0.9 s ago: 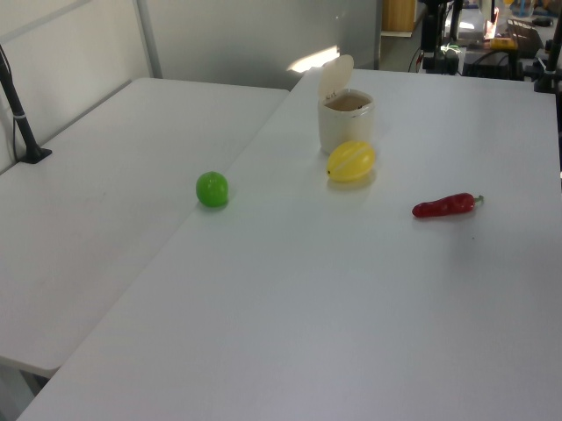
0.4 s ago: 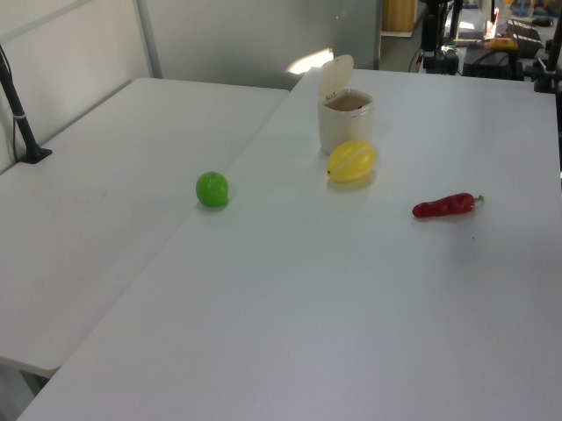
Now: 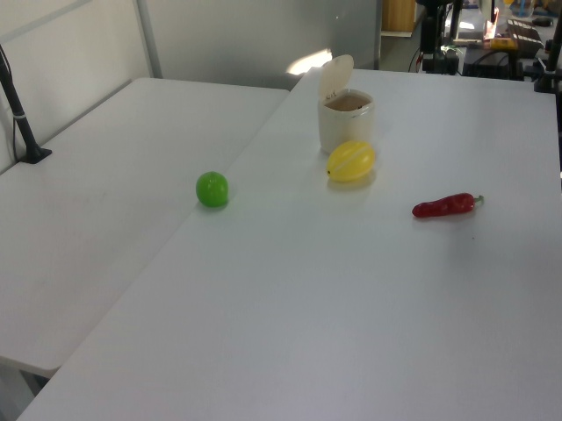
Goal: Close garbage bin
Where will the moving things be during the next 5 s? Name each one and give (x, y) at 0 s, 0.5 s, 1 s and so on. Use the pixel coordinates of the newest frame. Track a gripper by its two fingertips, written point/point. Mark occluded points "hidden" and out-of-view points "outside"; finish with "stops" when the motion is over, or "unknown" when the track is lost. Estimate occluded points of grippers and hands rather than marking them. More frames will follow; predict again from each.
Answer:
white garbage bin lid: (335, 78) (335, 78) (335, 78) (335, 78) (335, 78) (335, 78) (335, 78) (335, 78) (339, 82) (343, 92) (345, 99)
gripper: (435, 52)/(428, 69) (432, 63)/(429, 72) (431, 69)/(431, 69) (402, 69)/(402, 69) (365, 55)/(365, 55) (346, 36)/(346, 36) (338, 39)/(337, 39) (336, 51)/(336, 51) (342, 66)/(342, 66) (350, 87)/(349, 87) (351, 97)/(351, 97)

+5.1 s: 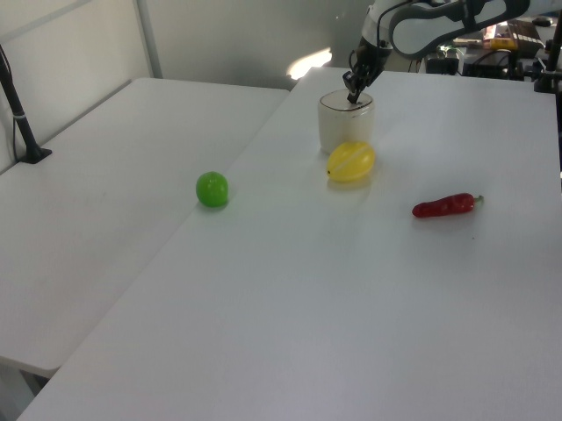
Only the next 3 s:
gripper: (352, 100)/(351, 100) (352, 103)/(352, 103) (352, 103)/(352, 103) (357, 96)/(357, 96) (368, 83)/(368, 83) (402, 80)/(402, 80) (423, 78)/(414, 90)

